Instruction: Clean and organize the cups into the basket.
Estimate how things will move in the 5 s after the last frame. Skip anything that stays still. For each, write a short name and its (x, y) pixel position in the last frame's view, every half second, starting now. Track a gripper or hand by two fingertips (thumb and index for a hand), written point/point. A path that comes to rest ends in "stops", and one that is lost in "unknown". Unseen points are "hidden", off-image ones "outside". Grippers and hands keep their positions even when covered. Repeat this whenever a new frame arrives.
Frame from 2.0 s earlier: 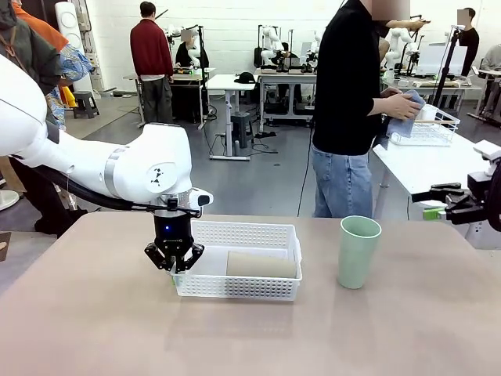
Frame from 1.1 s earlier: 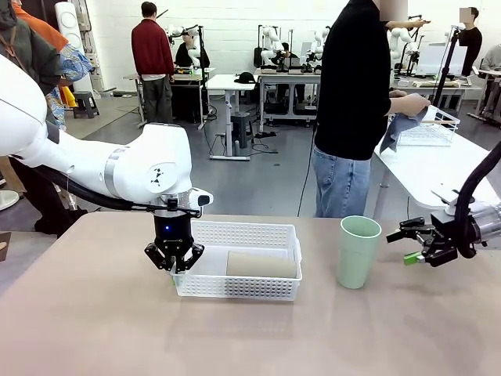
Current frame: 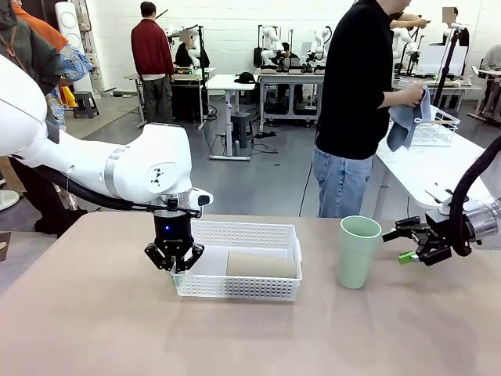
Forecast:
mint green cup: (358, 252) (358, 252) (358, 252) (358, 252) (358, 252) (358, 252) (357, 253) (358, 244) (348, 214) (341, 189) (337, 190)
blue cloth: (409, 116) (418, 112) (430, 104) (430, 103) (426, 105) (430, 107) (424, 107) (423, 109) (421, 110) stops
hand on the left: (419, 83)/(424, 89) (423, 80)/(427, 86) (417, 82)/(427, 87) (420, 79)/(429, 86) (426, 81)/(431, 88) (427, 82)/(431, 87) (429, 83)/(433, 90) (427, 84)/(435, 88) (429, 85)/(438, 89) stops
robot's right gripper: (385, 239)/(399, 259) (376, 242)/(391, 262) (364, 246)/(380, 266) (356, 250)/(372, 270) (348, 254)/(365, 274) (340, 261)/(358, 281) (341, 268)/(348, 276) (341, 254)/(353, 270) (341, 219)/(345, 236) (333, 207)/(335, 224) (333, 208)/(336, 224)

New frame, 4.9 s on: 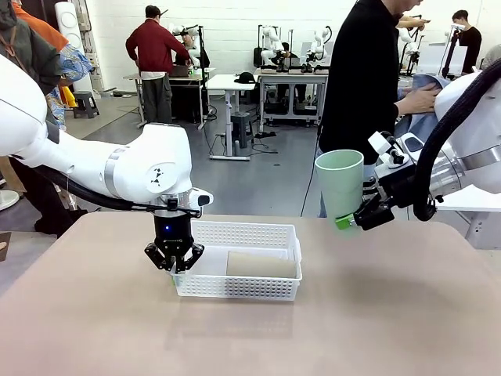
mint green cup: (341, 190) (320, 190) (273, 224) (268, 226) (262, 225) (257, 223) (257, 226) (257, 233) (254, 240) (252, 248) (251, 249)
blue cloth: (419, 111) hidden (412, 121) (414, 121) (415, 122) (415, 123) (415, 123) (415, 123) hidden hidden hidden
robot's right gripper: (333, 208)/(336, 224) (317, 208)/(318, 225) (286, 235)/(288, 253) (282, 235)/(283, 252) (276, 234)/(278, 250) (271, 231)/(274, 247) (271, 232)/(274, 248) (270, 240)/(273, 257) (269, 241)/(272, 258) (271, 237)/(274, 256) (272, 224)/(274, 244)

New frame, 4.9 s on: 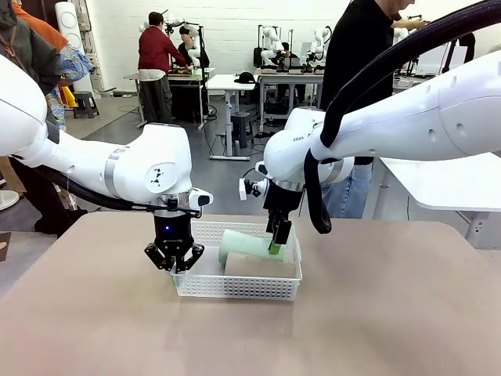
brown cup: hidden hidden (407, 114) (404, 156) (386, 215) (370, 254) (370, 259) stops
blue cloth: hidden (426, 130) (416, 126) (411, 123) (410, 123) (412, 125) (409, 125) (402, 124) (391, 125) stops
hand on the left: outside outside (426, 97)/(437, 103) (403, 153)/(418, 158) (372, 208)/(389, 208) (348, 224)/(366, 226) (370, 177)/(386, 185) (426, 93)/(434, 101) (413, 92)/(419, 98) stops
hand on the right: outside outside outside outside (425, 100)/(424, 110) (429, 101)/(426, 111) (426, 98)/(426, 108) (416, 91)/(421, 100) (403, 90)/(410, 96) (402, 89)/(409, 96) (399, 91)/(406, 96)
robot's right gripper: (271, 232)/(273, 251) (305, 187)/(306, 209) (381, 175)/(392, 200) (427, 199)/(442, 223) (445, 210)/(457, 234) (442, 208)/(456, 232) (442, 208)/(456, 232) (442, 208)/(456, 232) (442, 208)/(456, 232) (420, 234)/(431, 257) (405, 246)/(415, 267)

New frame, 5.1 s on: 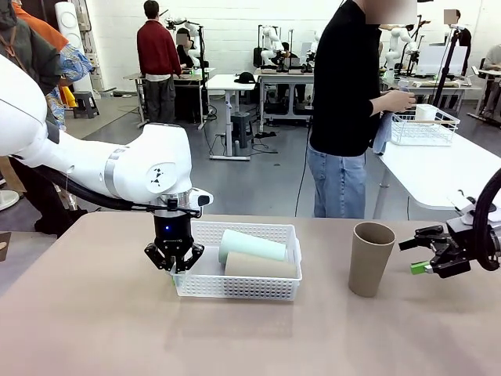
brown cup: (370, 259) (370, 259) (370, 259) (368, 260) (365, 263) (367, 267) (373, 251) (394, 201) (391, 205) (366, 210) (291, 218)
blue cloth: (387, 122) (388, 123) (399, 132) (409, 118) (418, 111) (420, 113) (445, 164) stops
hand on the left: (411, 93)/(416, 99) (414, 92)/(419, 99) (428, 94)/(433, 100) (438, 106)/(443, 113) (457, 84)/(461, 89) (477, 80)/(483, 85) (485, 151)/(496, 152) (456, 168)/(467, 171) (447, 170)/(457, 173) (431, 157)/(440, 159) outside
hand on the right: (398, 91)/(406, 96) (398, 91)/(406, 96) (419, 85)/(423, 90) (430, 68)/(434, 73) (421, 71)/(424, 69) (433, 76)/(438, 74) outside outside outside (408, 150)/(416, 151) outside
robot's right gripper: (401, 247)/(412, 269) (388, 249)/(400, 271) (377, 253)/(389, 275) (366, 261)/(379, 283) (355, 268)/(367, 289) (354, 271)/(368, 292) (362, 257)/(372, 276) (380, 212)/(387, 230) (379, 215)/(386, 233) (357, 218)/(364, 239) (292, 228)/(296, 249)

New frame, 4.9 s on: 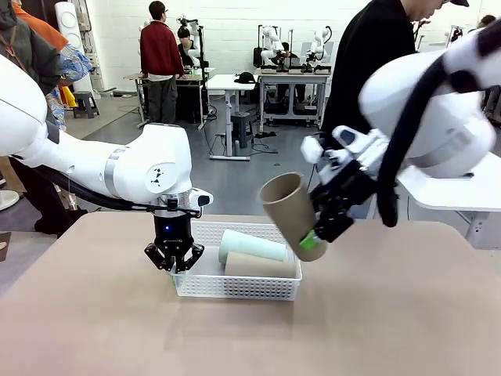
brown cup: (294, 216) (283, 224) (275, 230) (273, 230) (264, 230) (260, 230) (262, 231) (265, 233) (262, 239) stops
hand on the left: outside outside (455, 166)/(467, 169) (456, 168)/(464, 179) (396, 188)/(406, 194) (361, 201)/(371, 204) (363, 203)/(373, 206) (364, 205)/(374, 208) (368, 209)/(378, 213) (372, 209)/(381, 213) (372, 208)/(381, 212)
robot's right gripper: (299, 224)/(304, 244) (288, 235)/(292, 256) (288, 228)/(292, 249) (287, 228)/(291, 249) (280, 231)/(284, 252) (270, 225)/(273, 245) (272, 230)/(274, 249) (277, 229)/(279, 250) (277, 228)/(279, 250) (288, 210)/(288, 232) (352, 142)/(352, 165)

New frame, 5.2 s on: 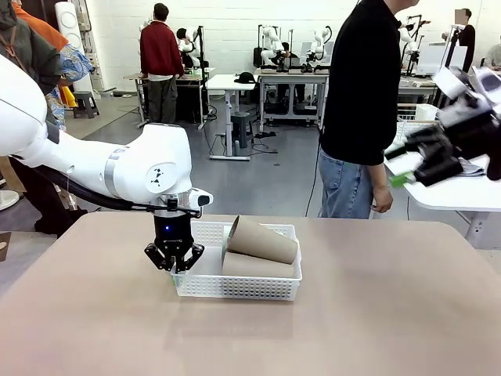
mint green cup: (254, 247) (254, 247) (254, 247) (254, 247) (254, 247) (254, 247) (247, 246) (235, 244) (224, 242) stops
brown cup: (261, 241) (261, 241) (261, 241) (261, 241) (261, 241) (261, 241) (255, 240) (244, 239) (232, 238) stops
beige cup: (257, 269) (257, 269) (257, 269) (257, 269) (257, 269) (257, 269) (250, 269) (238, 267) (226, 266) stops
white plastic basket: (237, 261) (237, 261) (237, 261) (237, 261) (237, 261) (237, 261) (230, 260) (218, 258) (206, 256) stops
robot's left gripper: (178, 284)/(176, 284) (178, 284)/(176, 284) (178, 284)/(176, 284) (178, 284)/(176, 284) (178, 284)/(176, 284) (178, 284)/(176, 284) (171, 279)/(169, 279) (142, 273)/(140, 273) stops
robot's right gripper: (387, 160)/(392, 183) (428, 223)/(436, 244) (431, 224)/(438, 244) (430, 225)/(438, 244) (430, 225)/(438, 244) (430, 225)/(438, 244) (439, 242)/(446, 249) outside outside outside outside

